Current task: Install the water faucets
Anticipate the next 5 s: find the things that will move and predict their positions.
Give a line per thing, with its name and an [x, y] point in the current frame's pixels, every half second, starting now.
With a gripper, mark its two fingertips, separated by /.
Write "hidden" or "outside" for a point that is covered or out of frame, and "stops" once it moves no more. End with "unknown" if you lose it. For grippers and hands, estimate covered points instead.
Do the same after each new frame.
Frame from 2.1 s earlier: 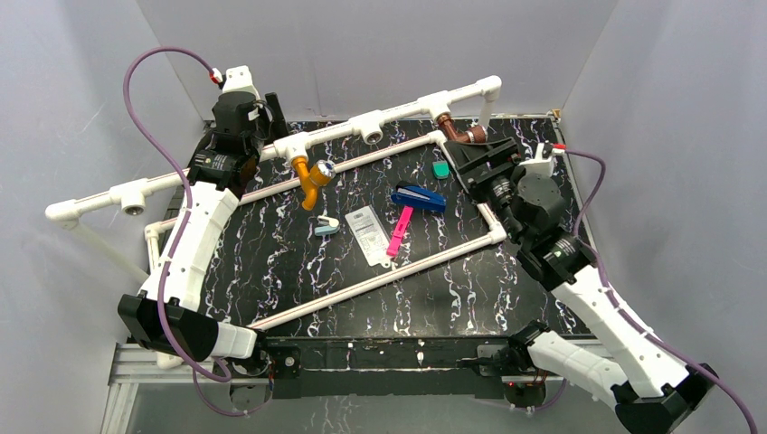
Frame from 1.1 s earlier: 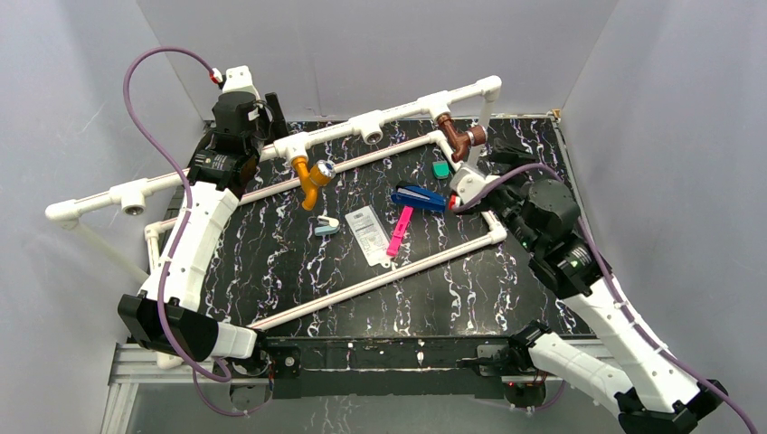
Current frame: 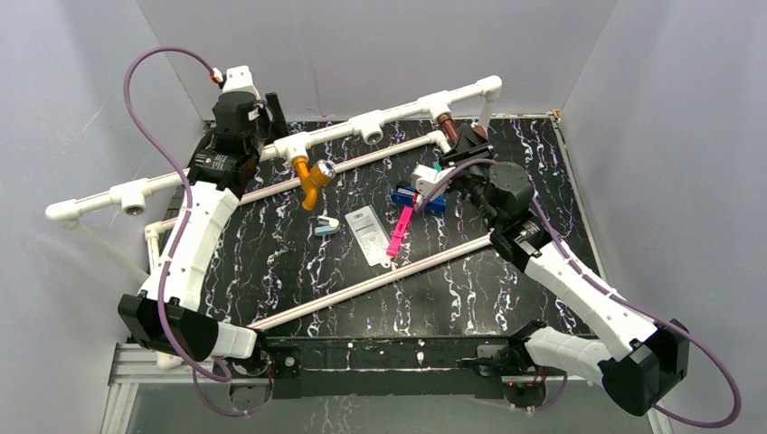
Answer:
robot's right gripper: [459, 135]/[462, 125] [451, 141]/[460, 132] [441, 144]/[454, 140] [439, 138]/[445, 144] [440, 133]/[439, 142] [442, 133]/[439, 143] [448, 129]/[441, 152] [442, 155]/[442, 178] [459, 171]/[476, 184] [466, 173]/[501, 154] [455, 168]/[477, 132]

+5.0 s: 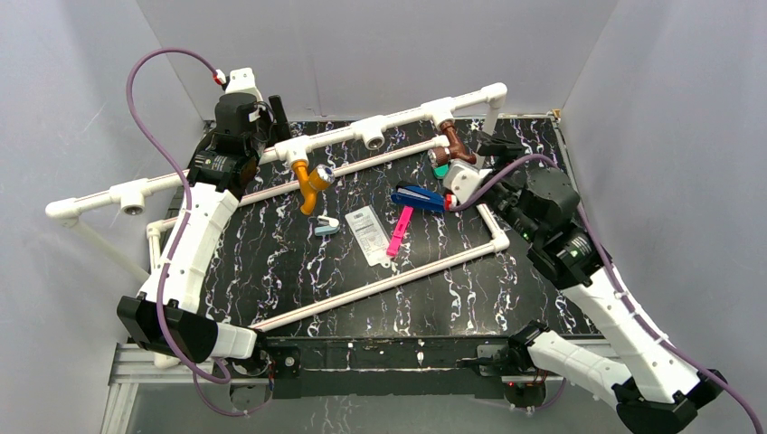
robot's right gripper: [455, 168]/[478, 132] [443, 159]/[453, 127] [432, 152]/[436, 137] [432, 149]/[441, 134] [439, 136]/[459, 130] [457, 129]/[467, 137] [460, 133]/[458, 146] [445, 146]/[447, 170] [468, 148]/[486, 169] [479, 144]/[523, 142] [470, 169]/[502, 134]

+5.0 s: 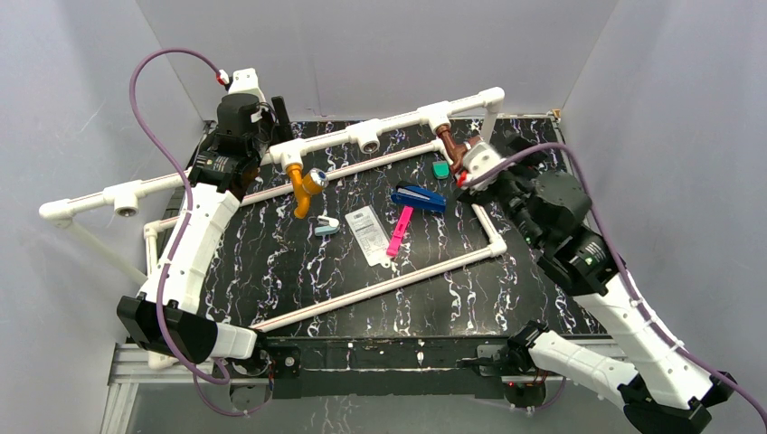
robot's right gripper: [471, 166]/[505, 133] [472, 169]/[484, 133] [459, 152]/[462, 122] [448, 148]/[449, 135] [447, 146]/[450, 137] [440, 147]/[450, 141] [438, 144]/[449, 144] [437, 141]/[443, 146] [442, 140]/[440, 149] [435, 140]/[432, 159] [449, 144]/[453, 167]

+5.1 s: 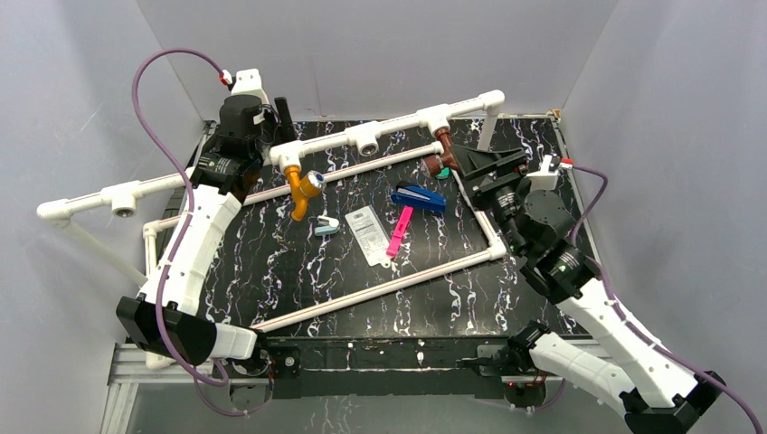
robot's right gripper: [455, 145]/[461, 168] [479, 150]/[512, 159] [468, 171]/[506, 139] [463, 188]/[476, 148] [452, 173]/[458, 141] [440, 156]/[442, 137] [445, 150]/[449, 140] [438, 150]/[451, 143] [440, 148]/[452, 149] [444, 144]/[447, 151] [446, 144]/[446, 152]

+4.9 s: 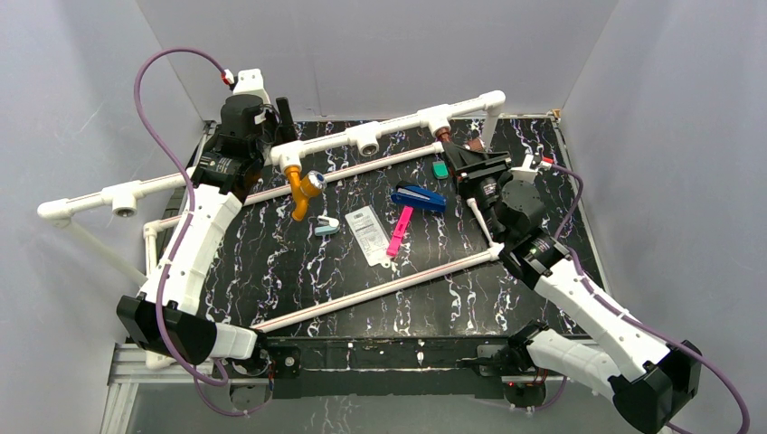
robot's right gripper: [446, 143]/[446, 151] [455, 140]/[460, 160] [473, 144]/[497, 161] [480, 152]/[527, 142] [476, 171]/[507, 134] [471, 161]/[483, 124] [459, 151]/[463, 121] [453, 150]/[453, 136] [450, 149]/[455, 139] [442, 150]/[455, 143] [440, 146]/[458, 142]

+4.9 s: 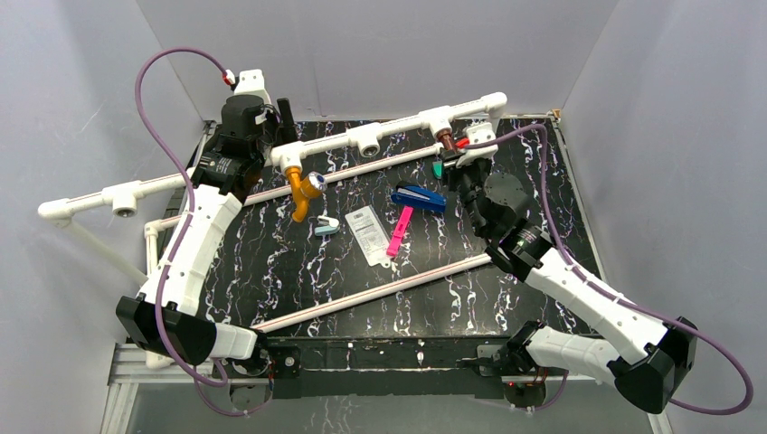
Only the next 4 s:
robot's left gripper: [268, 136]/[295, 132] [268, 136]/[296, 133] [268, 136]/[296, 133] [269, 137]/[296, 133] [269, 137]/[297, 133] [270, 117]/[298, 110] [253, 96]/[279, 84] [250, 112]/[273, 102] [247, 138]/[269, 132]
robot's right gripper: [440, 147]/[457, 143] [442, 141]/[459, 142] [443, 140]/[459, 142] [434, 130]/[465, 130] [472, 139]/[515, 137] [483, 187]/[527, 185] [464, 221]/[502, 216] [477, 215]/[512, 212] [485, 225]/[518, 224]

